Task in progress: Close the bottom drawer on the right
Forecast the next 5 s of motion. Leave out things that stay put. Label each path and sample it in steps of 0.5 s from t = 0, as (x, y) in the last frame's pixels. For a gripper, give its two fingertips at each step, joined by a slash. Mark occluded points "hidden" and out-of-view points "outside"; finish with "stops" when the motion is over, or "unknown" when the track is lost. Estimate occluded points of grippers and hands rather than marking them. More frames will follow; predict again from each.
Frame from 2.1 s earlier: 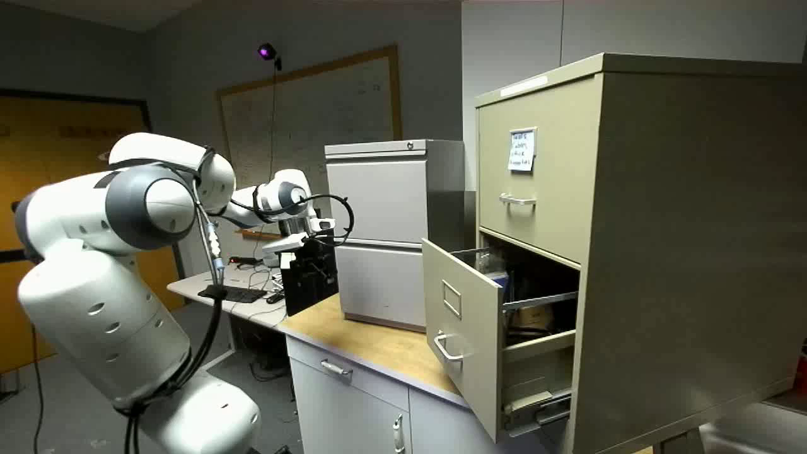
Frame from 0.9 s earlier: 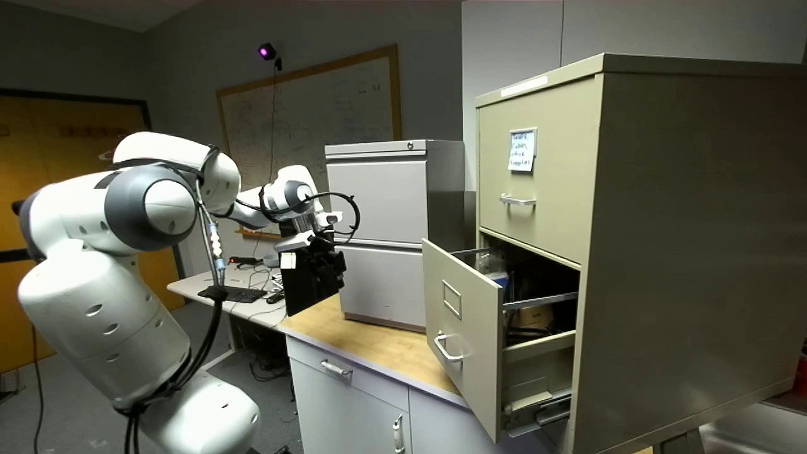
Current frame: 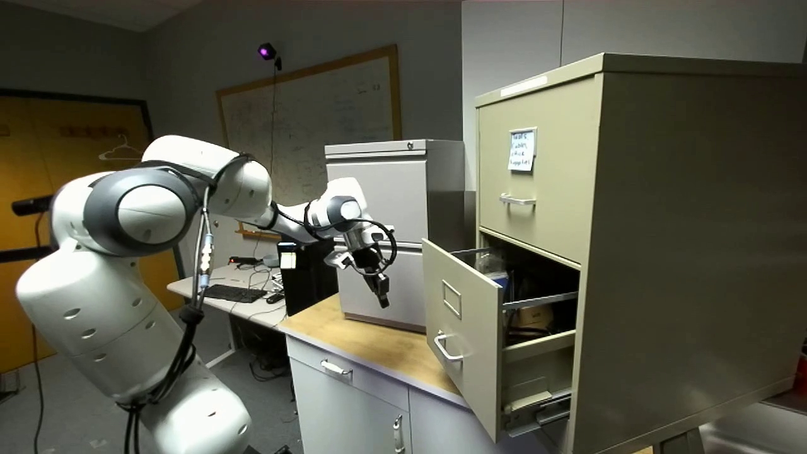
beige metal filing drawer: (492, 330) (492, 330) (493, 330) (497, 330) (501, 328) (507, 326) stops
gripper: (386, 307)/(386, 307) (416, 314)/(416, 314) (430, 315)/(430, 315) (435, 314)/(435, 314) (447, 309)/(447, 309) (457, 290)/(457, 290) (461, 268)/(461, 268) (453, 249)/(453, 249) (450, 257)/(450, 256) (440, 276)/(440, 276) (456, 279)/(456, 279)

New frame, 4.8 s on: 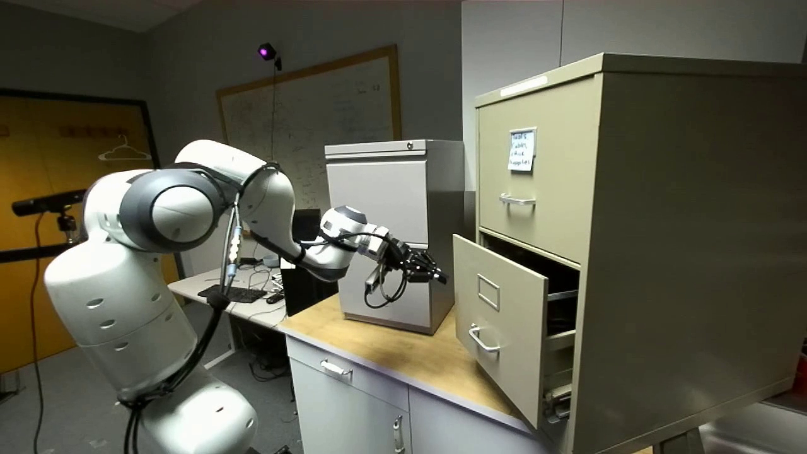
gripper: (448, 279)/(448, 279) (461, 275)/(461, 275) (462, 275)/(462, 275) (468, 269)/(468, 269) (474, 260)/(474, 260) (476, 259)/(476, 259) (475, 258)/(475, 258) (475, 258)/(475, 258) (473, 256)/(473, 256) (472, 261)/(472, 261) (479, 287)/(479, 287)

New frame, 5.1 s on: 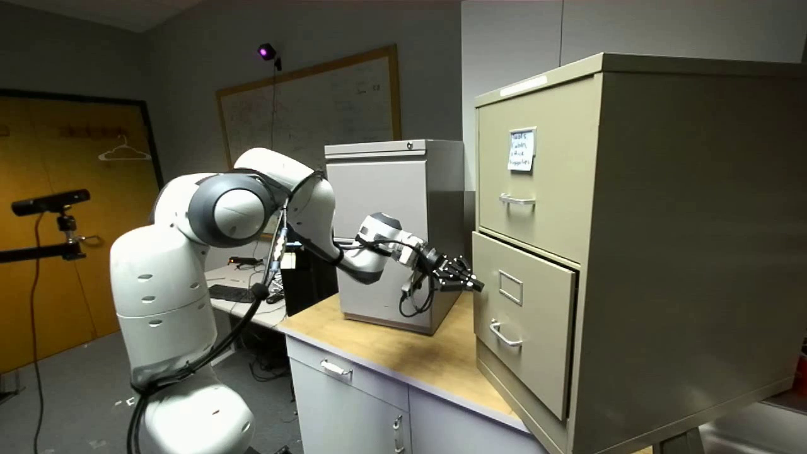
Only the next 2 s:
gripper: (483, 287)/(483, 287) (483, 272)/(483, 272) stops

